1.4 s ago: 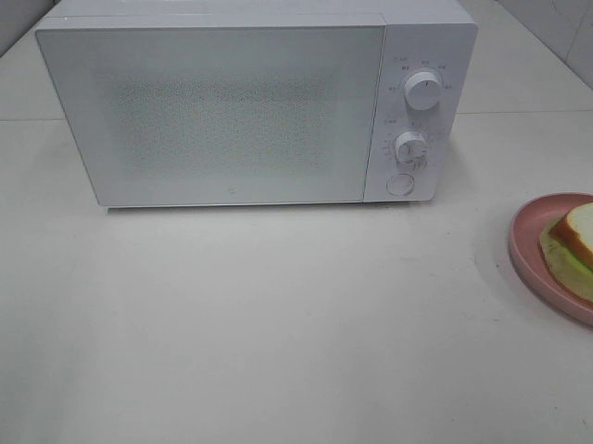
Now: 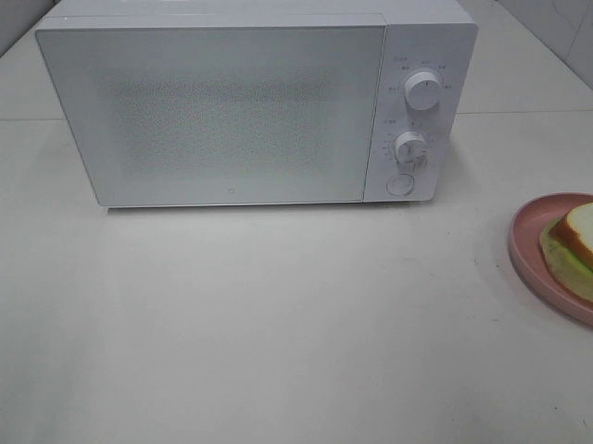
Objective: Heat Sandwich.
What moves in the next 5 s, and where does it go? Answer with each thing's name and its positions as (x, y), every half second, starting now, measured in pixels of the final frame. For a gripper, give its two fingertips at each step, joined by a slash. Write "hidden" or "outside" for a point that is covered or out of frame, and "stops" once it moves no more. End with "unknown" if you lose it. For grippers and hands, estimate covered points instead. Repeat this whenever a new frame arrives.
black robot gripper: outside outside outside outside outside (480, 141)/(489, 141) (455, 167)/(465, 168) (430, 193)/(440, 195) (421, 203)/(431, 205) (435, 198)/(443, 196) (450, 191)/(456, 186)

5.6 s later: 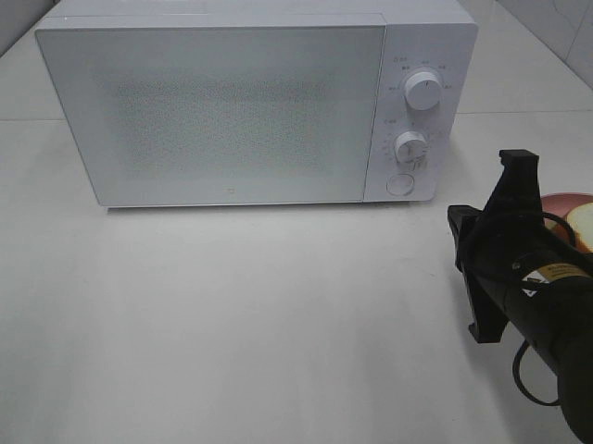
white microwave door: (219, 117) (219, 117) (219, 117) (219, 117) (219, 117) (218, 121) (215, 133) (212, 146) (171, 186) (145, 205) (145, 205)
black robot gripper: (456, 219)/(456, 210) (447, 229)/(447, 221) (424, 218)/(424, 210) (407, 205)/(407, 198) (403, 192)/(403, 186) (400, 189)/(400, 184) (397, 188)/(397, 183) stops

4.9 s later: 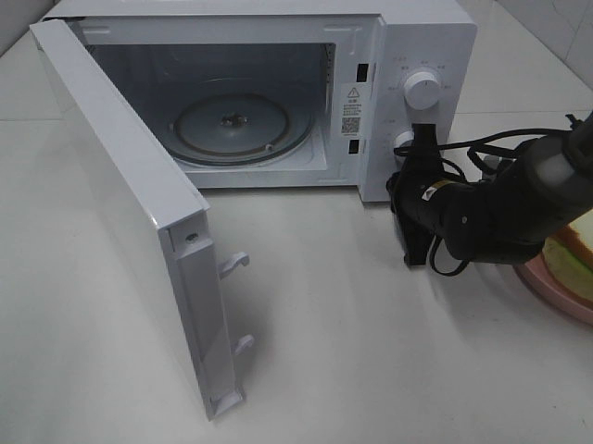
black robot gripper: (394, 186)/(394, 179) (400, 201)/(400, 196) (413, 227)/(413, 222) (425, 231)/(423, 225) (430, 242)/(434, 239) (452, 258)/(462, 255) (487, 267)/(505, 261) (502, 266)/(537, 255) (518, 265)/(569, 249) (496, 288)/(576, 265) (483, 303)/(559, 280)

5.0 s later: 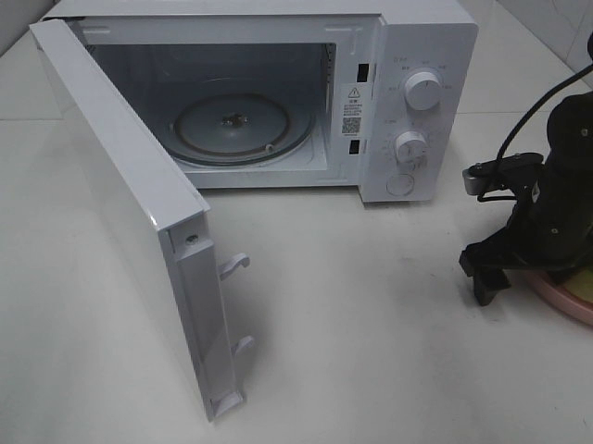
pink plate with sandwich: (589, 259) (591, 265) (591, 264) (591, 258) (591, 252) (591, 237) (591, 242) (582, 263) (543, 268) (497, 256) (426, 234)
black robot gripper: (483, 303)/(559, 280) (517, 291)/(535, 281) (517, 290)/(535, 279) (531, 287)/(546, 277) (547, 283)/(560, 273) (552, 282)/(565, 271) (553, 291)/(565, 280) (532, 310)/(542, 297) (502, 320)/(511, 306) (463, 316)/(471, 302) (421, 304)/(426, 289)

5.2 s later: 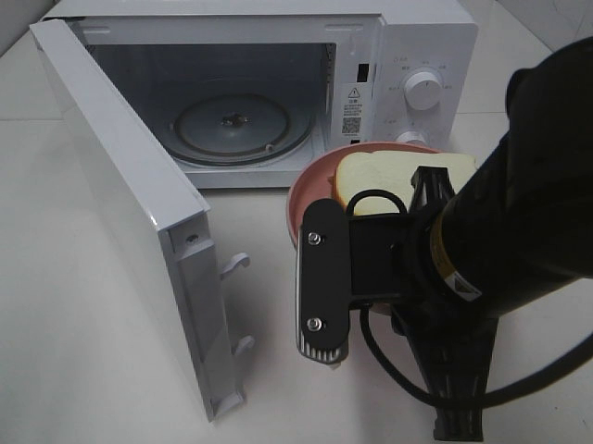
pink plate with sandwich: (392, 226) (380, 213) (363, 204) (340, 207) (328, 213) (310, 215) (278, 191) (254, 178) (242, 166) (230, 143) (232, 133)
black robot gripper: (406, 301)/(409, 285) (403, 285)/(406, 270) (397, 271)/(401, 256) (393, 263)/(398, 248) (396, 261)/(400, 246) (384, 261)/(389, 246) (340, 234)/(345, 220) (303, 216)/(307, 203) (279, 202)/(283, 190) (261, 180)/(264, 169) (256, 169)/(259, 158)

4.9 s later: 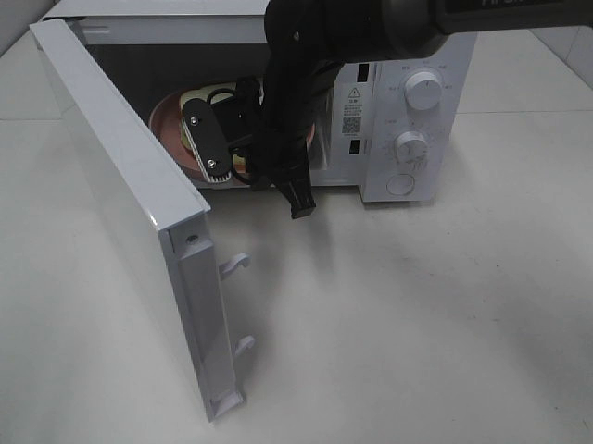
pink plate with sandwich: (230, 134) (239, 129) stops
black robot gripper: (256, 170)/(258, 159) (259, 165)/(262, 154) (255, 160)/(258, 151) (252, 168)/(254, 145) (254, 173)/(256, 141) (267, 180)/(269, 140) (284, 190)/(287, 145) (308, 198)/(313, 152) (344, 216)/(352, 169) (394, 252)/(410, 209) (488, 302)/(507, 253)

